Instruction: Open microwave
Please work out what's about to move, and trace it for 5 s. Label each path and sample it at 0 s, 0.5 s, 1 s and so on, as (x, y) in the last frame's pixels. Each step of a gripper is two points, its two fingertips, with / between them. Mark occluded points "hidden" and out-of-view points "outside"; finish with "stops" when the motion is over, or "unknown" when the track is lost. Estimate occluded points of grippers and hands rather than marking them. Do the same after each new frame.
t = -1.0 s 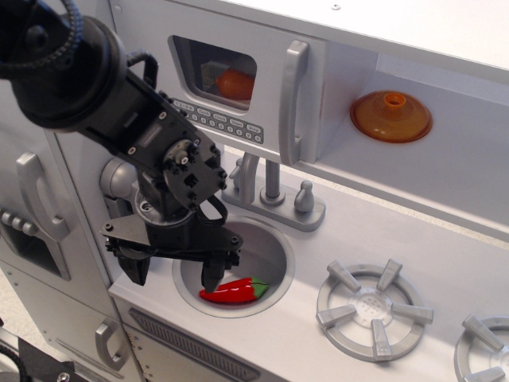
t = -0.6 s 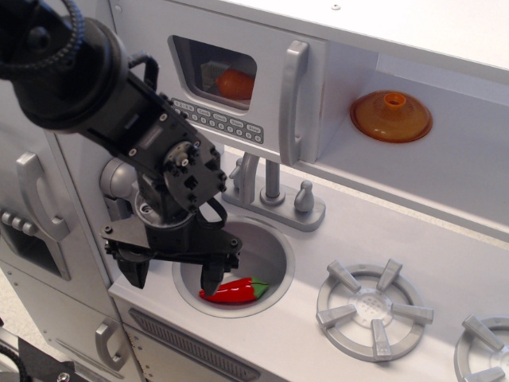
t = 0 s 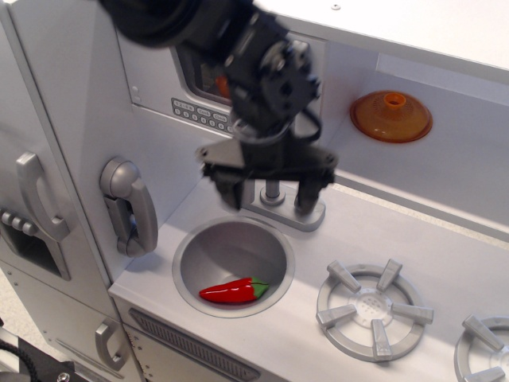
microwave door with gray handle: (220, 79) (220, 79) (220, 79) (220, 79) (220, 79) (216, 84) (209, 92) (206, 95) (206, 95) (201, 97) (175, 109)
black two-finger gripper: (235, 208)/(303, 213) (253, 173)/(320, 177) (256, 141)/(324, 144) (268, 125)/(321, 126) (274, 121)/(304, 122) (251, 138)/(282, 140) (211, 168)/(257, 170) (245, 179)/(309, 186) (329, 178)/(411, 194) (334, 117)/(411, 134) (271, 131)/(341, 152)

